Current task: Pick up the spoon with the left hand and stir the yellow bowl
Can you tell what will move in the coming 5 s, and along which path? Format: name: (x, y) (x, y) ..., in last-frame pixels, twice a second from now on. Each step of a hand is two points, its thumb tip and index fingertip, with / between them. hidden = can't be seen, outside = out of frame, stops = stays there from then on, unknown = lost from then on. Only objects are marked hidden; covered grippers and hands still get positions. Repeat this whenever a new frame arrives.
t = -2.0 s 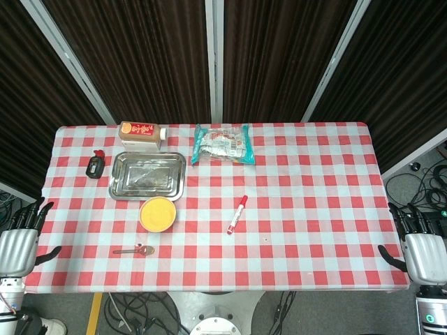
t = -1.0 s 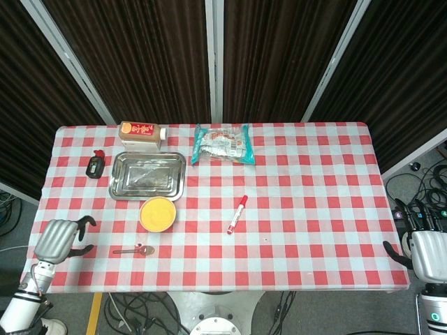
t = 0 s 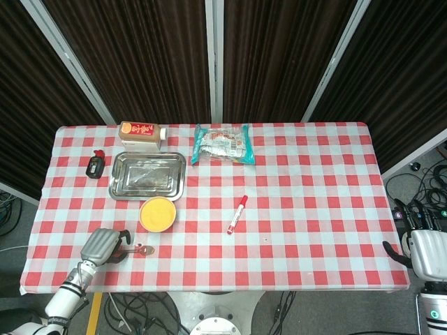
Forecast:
metal spoon: (135, 251) (135, 251) (135, 251) (122, 239) (129, 214) (142, 210) (144, 211) (144, 211) (144, 211) (142, 209) (140, 204)
left robot hand: (127, 253)/(129, 243) (129, 254)/(131, 246) (129, 252)/(131, 247) (115, 239)/(116, 234) (122, 215)/(123, 210) (135, 211)/(137, 205) (136, 212)/(139, 202) (137, 213)/(139, 205) (137, 212)/(139, 206) (135, 210)/(137, 204) (135, 204)/(138, 199)
right robot hand: (384, 243)/(396, 200) (387, 243)/(400, 200) (387, 243)/(400, 200) (388, 241)/(401, 199) (389, 241)/(403, 199) (391, 242)/(406, 200) stops

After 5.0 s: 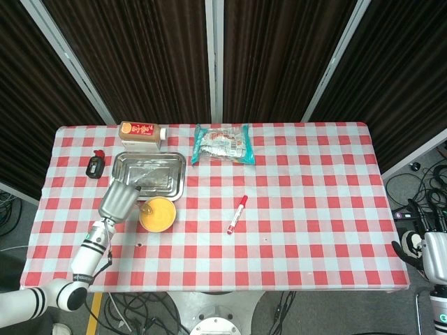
metal spoon: (140, 204) (146, 205) (151, 211) (151, 213) (145, 207) hidden hidden hidden hidden hidden hidden
left robot hand: (135, 204)/(138, 199) (144, 203)/(147, 197) (149, 208)/(154, 203) (149, 209)/(154, 203) (143, 204)/(148, 198) (149, 209)/(155, 203) (148, 208)/(153, 201) (147, 207)/(151, 200) (149, 205)/(153, 198) (145, 203)/(147, 196) (149, 202)/(153, 195)
right robot hand: (393, 242)/(409, 200) (395, 243)/(412, 201) (396, 243)/(413, 201) (397, 244)/(414, 202) (396, 244)/(414, 202) (396, 244)/(413, 202) (396, 243)/(413, 201) (398, 244)/(416, 202) (398, 245)/(416, 202) (400, 246)/(420, 204) (401, 248)/(421, 205)

